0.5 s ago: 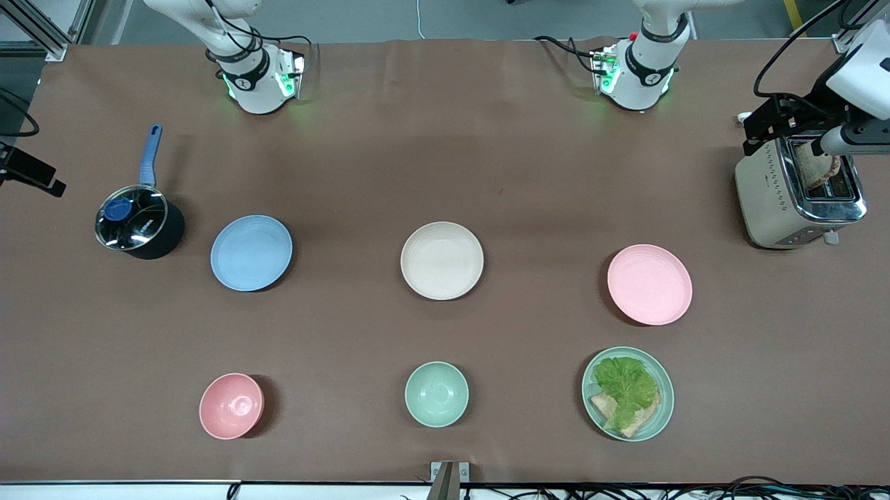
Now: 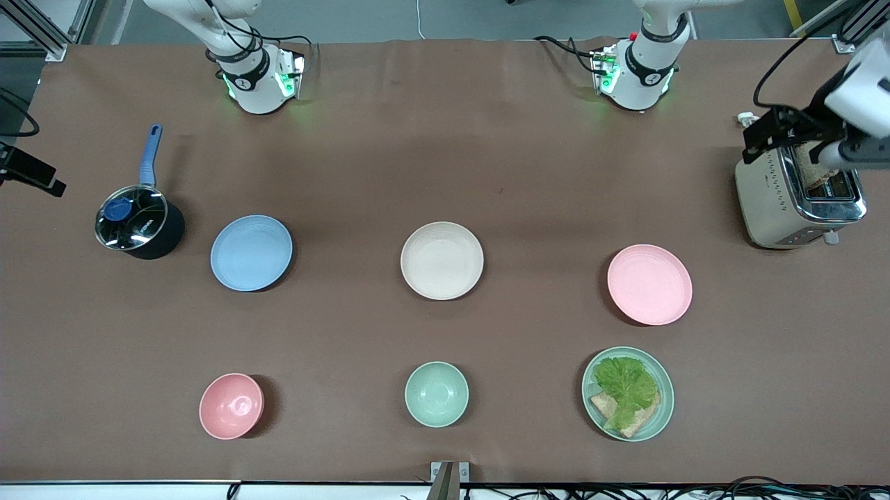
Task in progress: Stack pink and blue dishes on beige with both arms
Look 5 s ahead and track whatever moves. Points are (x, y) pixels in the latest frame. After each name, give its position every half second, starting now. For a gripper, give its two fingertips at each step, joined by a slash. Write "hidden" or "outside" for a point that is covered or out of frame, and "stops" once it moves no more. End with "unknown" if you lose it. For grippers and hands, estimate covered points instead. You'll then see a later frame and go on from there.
blue plate: (252, 253) (252, 253) (252, 253) (252, 253) (252, 253) (255, 252) (262, 252) (268, 251) (273, 251) (310, 252) (355, 253)
pink plate: (649, 285) (649, 285) (649, 285) (649, 285) (649, 285) (639, 286) (618, 289) (558, 277) (478, 258) (458, 256) (452, 257)
robot's left gripper: (747, 159)/(807, 159) (729, 246)/(777, 242) (699, 280)/(738, 279) (696, 288)/(724, 290) (682, 293)/(699, 294) (680, 296)/(686, 296) (676, 300)/(677, 300) (592, 271)/(594, 272) (509, 252)/(511, 252) (491, 257)/(493, 257) (479, 259)/(490, 260)
robot's right gripper: (4, 182)/(60, 191) (52, 205)/(102, 210) (157, 257)/(193, 255) (190, 261)/(219, 253) (200, 260)/(228, 251) (216, 257)/(232, 253) (227, 256)/(229, 255) (213, 253)/(215, 253) (224, 247)/(226, 247) (286, 251)/(289, 252) (322, 248)/(324, 248)

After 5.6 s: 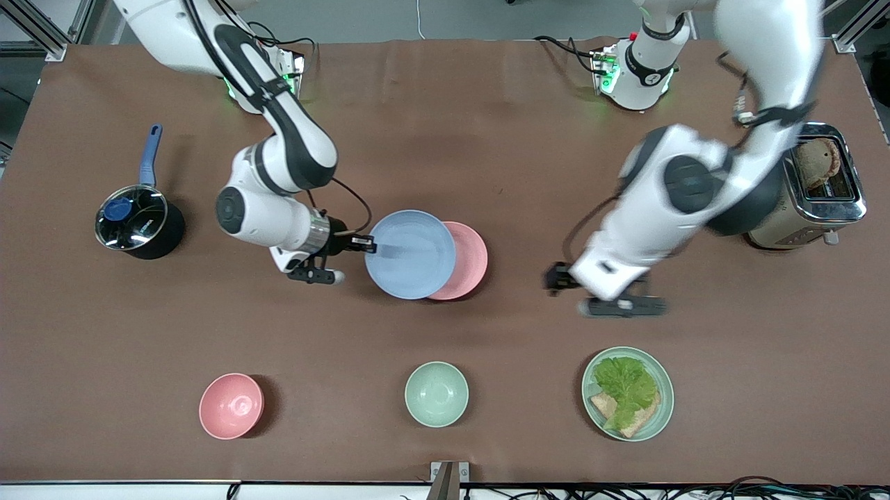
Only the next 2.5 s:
blue plate: (410, 254) (442, 249) (444, 252) stops
robot's left gripper: (558, 290)/(603, 290) (700, 268)/(758, 266) (772, 198)/(841, 198) (773, 150)/(837, 153) (763, 142)/(826, 145) (761, 140)/(825, 143)
robot's right gripper: (374, 248)/(376, 249) (408, 242)/(410, 242) (406, 245)/(408, 245) (400, 247)/(413, 248) (373, 257)/(404, 258) (251, 248)/(291, 247)

